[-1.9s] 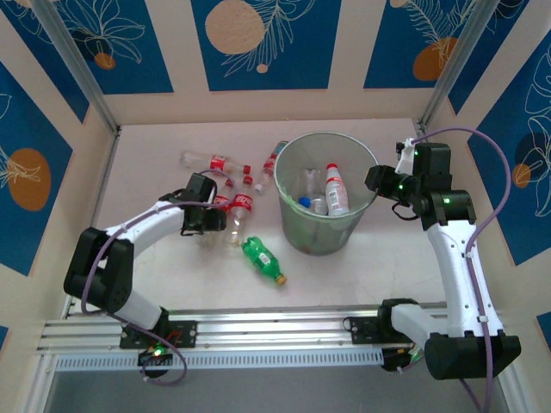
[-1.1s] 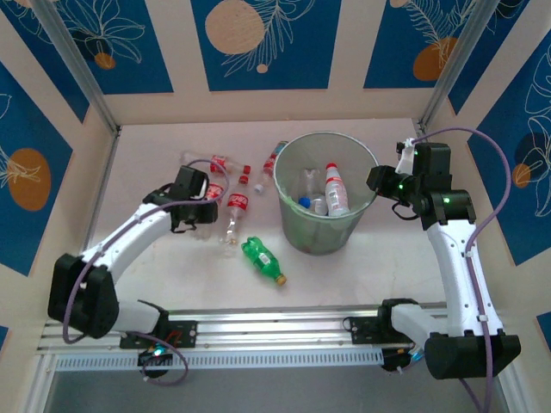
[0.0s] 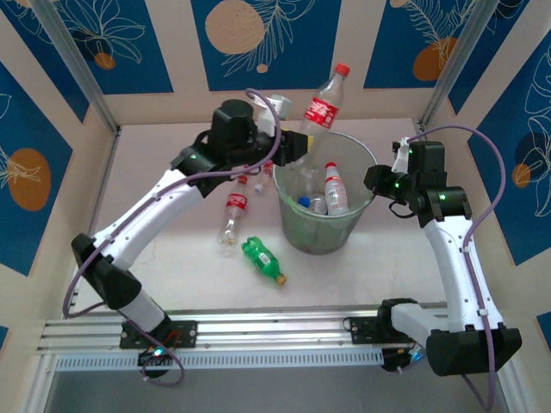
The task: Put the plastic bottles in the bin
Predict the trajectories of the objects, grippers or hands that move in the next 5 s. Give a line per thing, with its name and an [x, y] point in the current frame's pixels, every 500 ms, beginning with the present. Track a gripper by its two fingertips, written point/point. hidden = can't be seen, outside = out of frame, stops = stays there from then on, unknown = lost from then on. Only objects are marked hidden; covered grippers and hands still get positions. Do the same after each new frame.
clear cola bottle: [318, 120] [321, 152] [327, 178] stops
clear cola bottle: [235, 209] [235, 209] [235, 209] [235, 209] [235, 209] [235, 209] [235, 209] [235, 209] [235, 209] [232, 201] [236, 149]
robot's left gripper: [299, 136]/[308, 139] [300, 164]/[313, 169] [301, 156]/[320, 166] [327, 170]/[341, 179] [323, 167]/[340, 178] [264, 151]/[288, 163] [207, 208]/[232, 212] [215, 224]/[241, 226] [219, 227]/[236, 229] [218, 223]/[232, 224] [213, 167]/[226, 172]
robot's right gripper: [369, 176]/[378, 179] [369, 176]/[378, 179] [369, 177]/[378, 179] [369, 177]/[378, 179] [369, 177]/[378, 179] [365, 174]/[379, 178] [364, 169]/[385, 175] stops

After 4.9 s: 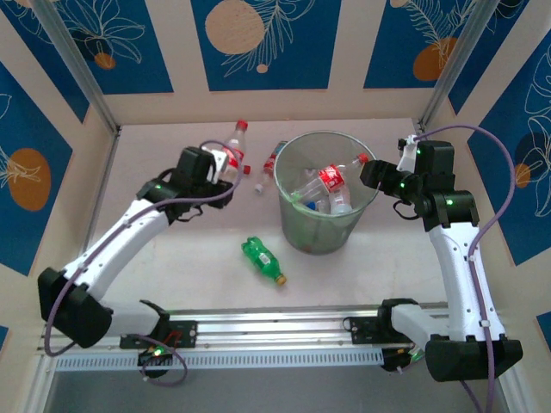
clear cola bottle: [232, 161] [253, 103] [310, 116] [334, 135] [335, 150] [325, 159] [312, 168] [308, 175] stops
robot's left gripper: [215, 187]/[228, 190] [236, 126]/[247, 136] [298, 127]/[305, 139] [311, 152]/[317, 163] [308, 160]/[314, 170] [309, 149]/[323, 175] [323, 139]/[334, 156] [323, 158]/[329, 166] [314, 132]/[328, 149] [250, 126]/[269, 132] [256, 149]/[275, 150]

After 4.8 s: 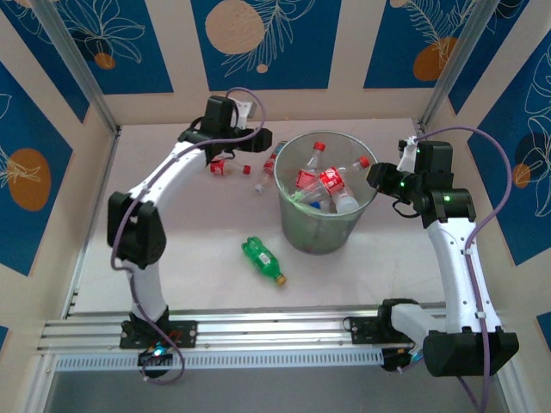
white-capped bottle with red and green label: [272, 166] [273, 168] [273, 170] [272, 165] [263, 136] [255, 102] [292, 114] [330, 136] [325, 147] [320, 158] [318, 163]
robot's left gripper: [250, 137]/[269, 139] [269, 147]/[290, 150] [270, 165]/[288, 168] [271, 168]/[284, 170] [262, 142]/[277, 144] [247, 96]/[263, 105] [306, 101]/[318, 116] [327, 136]/[336, 149] [322, 153]/[331, 167] [321, 137]/[339, 160] [326, 136]/[339, 152]

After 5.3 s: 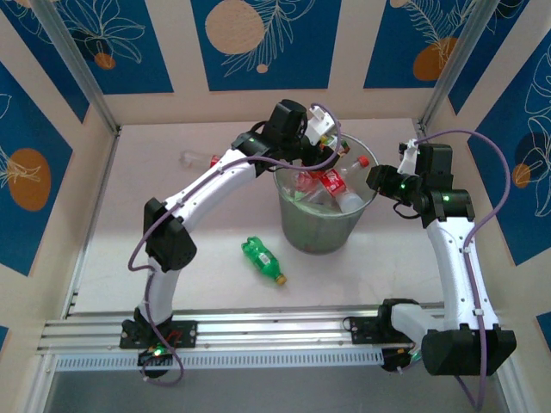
green soda bottle: [263, 260] [263, 260] [263, 260] [263, 260] [263, 260] [259, 247] [251, 214] [253, 139] [316, 144] [325, 179] [332, 189]
robot's left gripper: [324, 142]/[336, 156] [319, 134]/[339, 155] [262, 125]/[289, 143] [223, 230]/[249, 228] [245, 259]/[266, 248] [253, 262]/[267, 251] [242, 239]/[255, 231] [244, 136]/[258, 139] [310, 136]/[321, 145] [320, 176]/[330, 184] [325, 181]/[342, 195]

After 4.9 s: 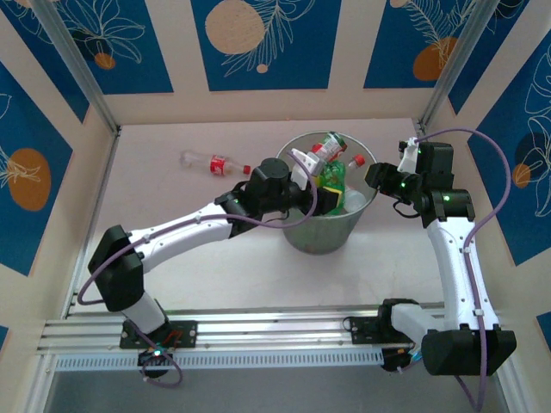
green soda bottle: [331, 188] [333, 191] [328, 200] stops
robot's left gripper: [326, 183]/[340, 195] [329, 149]/[349, 167] [339, 165]/[349, 172] [330, 167]/[343, 176] [257, 127]/[275, 129] [201, 157]/[222, 141] [206, 168]/[219, 147] [211, 178]/[219, 161] [208, 168]/[216, 156] [218, 104]/[232, 102] [275, 103]/[289, 114]

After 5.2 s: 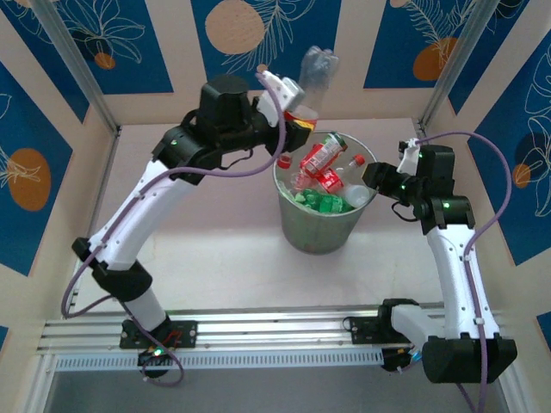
white-capped bottle with red and green label: [318, 161] [318, 161] hidden hidden [318, 159] [315, 158] [309, 156] [305, 156] stops
green soda bottle: [325, 202] [325, 202] [327, 202] [329, 200] [329, 200] [329, 200] [329, 200] [329, 200] [328, 196] [337, 202] [338, 203]
robot's left gripper: [298, 112]/[310, 126] [321, 154]/[329, 169] [324, 170]/[329, 186] [333, 152]/[339, 168] [335, 155]/[340, 172] [327, 161]/[331, 191] [333, 156]/[339, 186] [338, 154]/[345, 176] [338, 156]/[346, 172] [323, 136]/[338, 161] [196, 157]/[229, 169]
robot's right gripper: [367, 171]/[380, 176] [376, 164]/[396, 172] [389, 164]/[409, 173] [389, 165]/[408, 175] [391, 165]/[409, 175] [392, 165]/[411, 175] [386, 159]/[402, 167] [366, 143]/[379, 147] [357, 129]/[369, 132] [386, 134]/[402, 140] [400, 185]/[423, 201]

